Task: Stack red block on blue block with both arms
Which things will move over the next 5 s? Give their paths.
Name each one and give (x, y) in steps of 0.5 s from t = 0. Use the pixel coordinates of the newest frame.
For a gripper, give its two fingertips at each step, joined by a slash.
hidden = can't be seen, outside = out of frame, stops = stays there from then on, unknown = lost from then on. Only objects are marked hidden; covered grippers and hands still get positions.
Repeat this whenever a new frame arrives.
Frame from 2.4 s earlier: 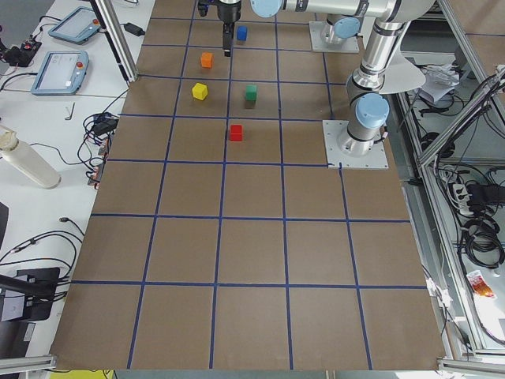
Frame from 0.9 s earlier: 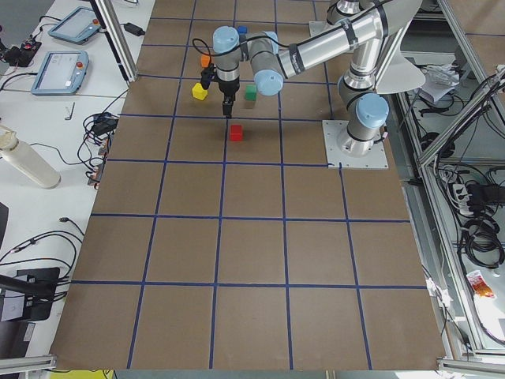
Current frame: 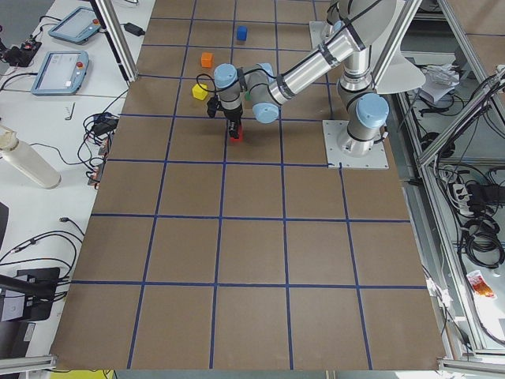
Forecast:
red block: (236, 133) (229, 129) (230, 99) (232, 66) (236, 62) (241, 66) stops
robot's left gripper: (237, 139)/(239, 124) (231, 134)/(233, 125) (220, 100)/(221, 91) (228, 66)/(230, 57) (238, 64)/(240, 56) (242, 69)/(243, 62) (241, 68)/(243, 56) (229, 68)/(231, 54) (225, 69)/(227, 53) (230, 71)/(232, 54) (235, 72)/(238, 55)
robot's right gripper: outside outside outside outside outside outside outside outside (243, 21)/(247, 9) (243, 53)/(246, 42) (238, 67)/(242, 56)

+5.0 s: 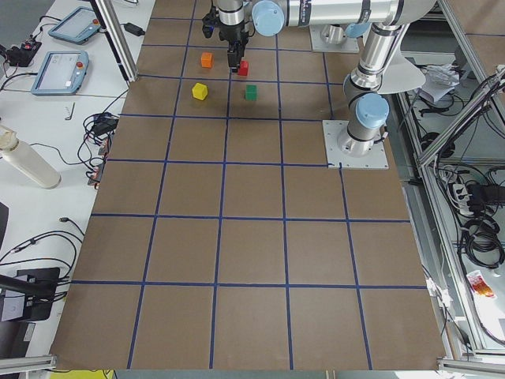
red block: (243, 68) (242, 65) (241, 61) (242, 38) (242, 15) (243, 15) (243, 18) (243, 20) stops
robot's right gripper: (238, 68)/(242, 56) (237, 72)/(240, 62) (236, 63)/(237, 57) (234, 32)/(235, 26) (236, 16)/(237, 10) (237, 18)/(238, 12) (237, 20)/(238, 14) (237, 23)/(239, 16) stops

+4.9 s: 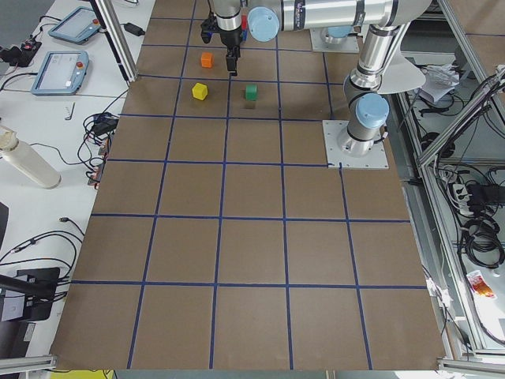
robot's left gripper: (235, 76)/(238, 58) (235, 76)/(238, 58) (235, 76)/(237, 58) (235, 76)/(237, 58) (234, 76)/(237, 59) (234, 76)/(237, 58) (234, 76)/(237, 58) (234, 76)/(237, 58) (231, 73)/(234, 56) (226, 60)/(230, 43) (228, 55)/(232, 40)
robot's right gripper: (235, 25)/(237, 19) (236, 26)/(238, 20) (236, 26)/(238, 20) (236, 26)/(237, 20) (235, 27)/(236, 21) (235, 27)/(236, 21) (235, 27)/(237, 19) (231, 18)/(234, 7) (229, 4)/outside (232, 1)/outside outside

